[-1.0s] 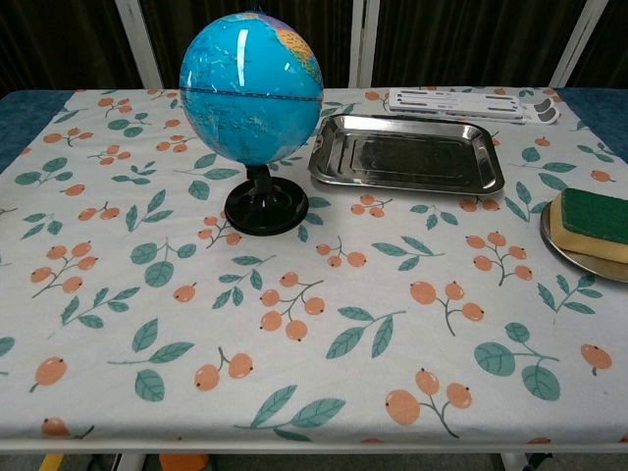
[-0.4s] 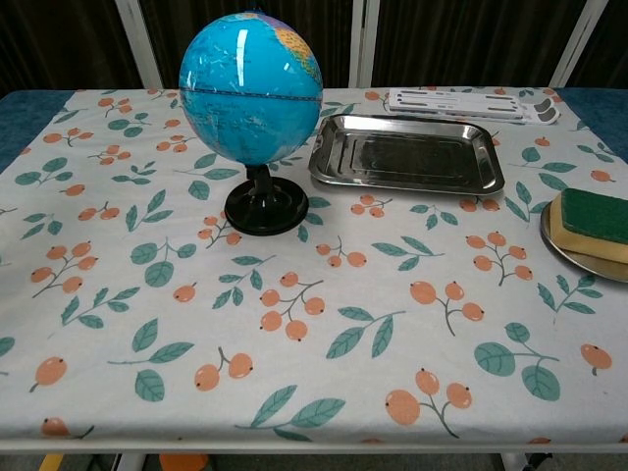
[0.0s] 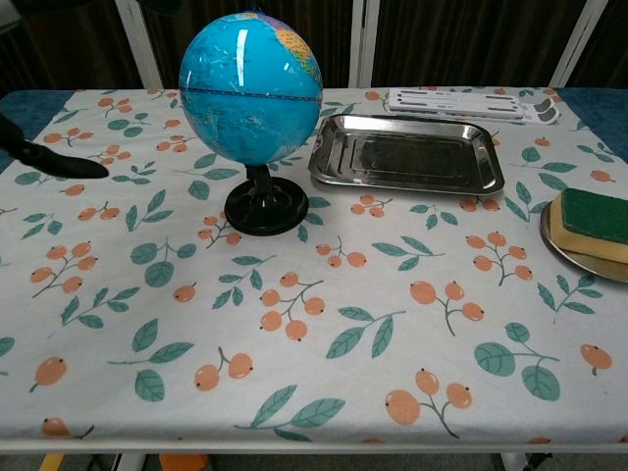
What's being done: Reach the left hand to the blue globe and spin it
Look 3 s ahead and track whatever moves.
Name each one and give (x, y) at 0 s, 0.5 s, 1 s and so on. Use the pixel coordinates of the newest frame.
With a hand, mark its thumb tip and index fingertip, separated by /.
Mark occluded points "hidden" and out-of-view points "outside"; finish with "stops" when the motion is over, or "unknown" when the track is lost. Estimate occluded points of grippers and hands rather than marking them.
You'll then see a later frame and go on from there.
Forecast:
left robot hand: (108, 173)/(179, 10) (182, 173)/(257, 23) (174, 169)/(242, 27) (142, 157)/(195, 30) (162, 151)/(218, 10) (190, 171)/(252, 37) (174, 166)/(234, 32)

